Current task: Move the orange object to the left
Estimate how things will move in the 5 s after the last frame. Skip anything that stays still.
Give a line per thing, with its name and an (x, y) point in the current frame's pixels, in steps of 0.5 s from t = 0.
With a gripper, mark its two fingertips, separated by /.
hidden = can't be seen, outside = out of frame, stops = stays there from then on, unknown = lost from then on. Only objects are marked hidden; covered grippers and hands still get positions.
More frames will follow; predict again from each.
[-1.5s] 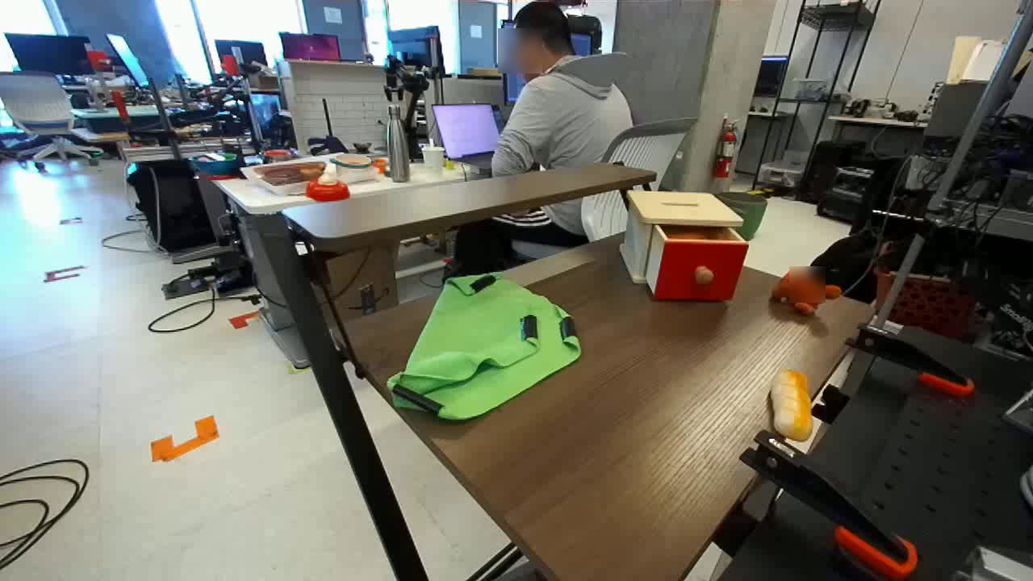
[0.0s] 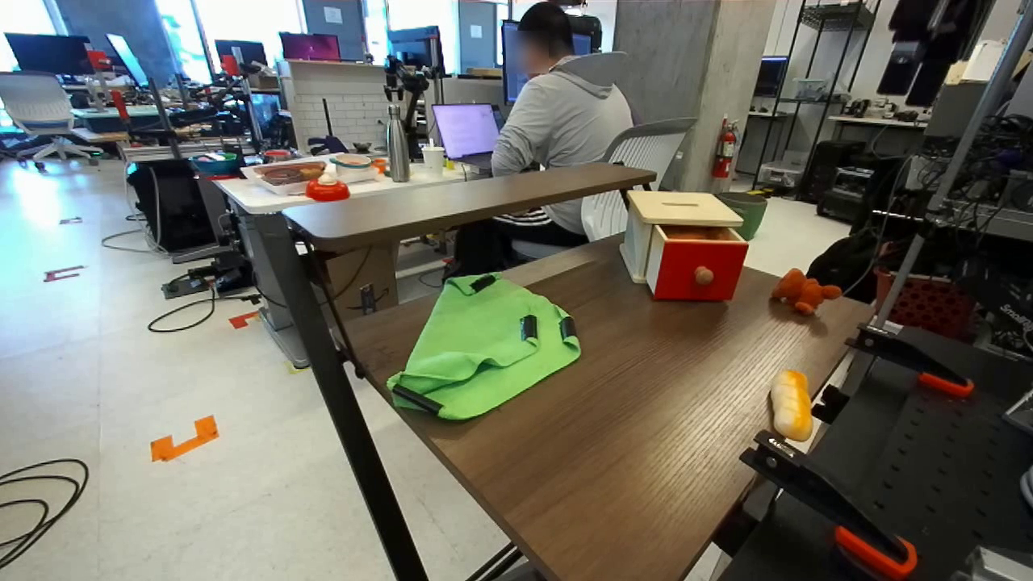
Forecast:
orange plush toy: (804, 290) (804, 290) (804, 290) (804, 291) (805, 292) (792, 285) (801, 260) (745, 201) (657, 198) (622, 237) (616, 274)
gripper: (919, 105)/(895, 95) (856, 177)/(817, 180) (826, 233)/(787, 242) (821, 268)/(785, 282) (808, 286)/(790, 295) (790, 282)/(784, 284) (797, 256)/(793, 258) (744, 200)/(740, 200) (649, 191)/(644, 191) (617, 239)/(613, 240) (617, 271)/(613, 273)

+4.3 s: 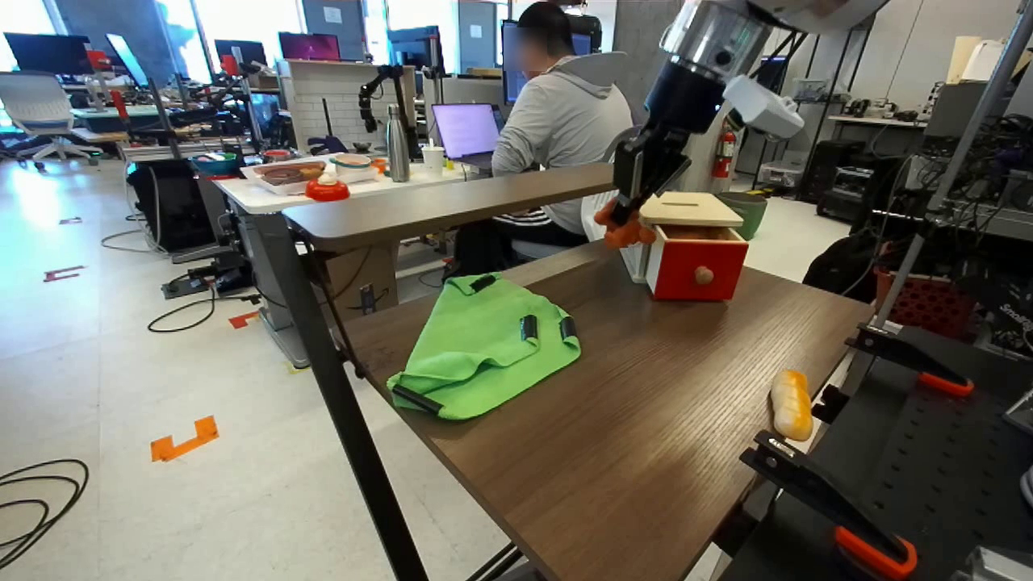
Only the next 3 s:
orange plush toy: (625, 224) (618, 262) (612, 282) stops
gripper: (622, 223)/(617, 223) (618, 264)/(613, 266) (617, 274)/(607, 279) (623, 261)/(591, 273) (632, 210)/(591, 218) (666, 183)/(626, 187) (666, 184)/(626, 188)

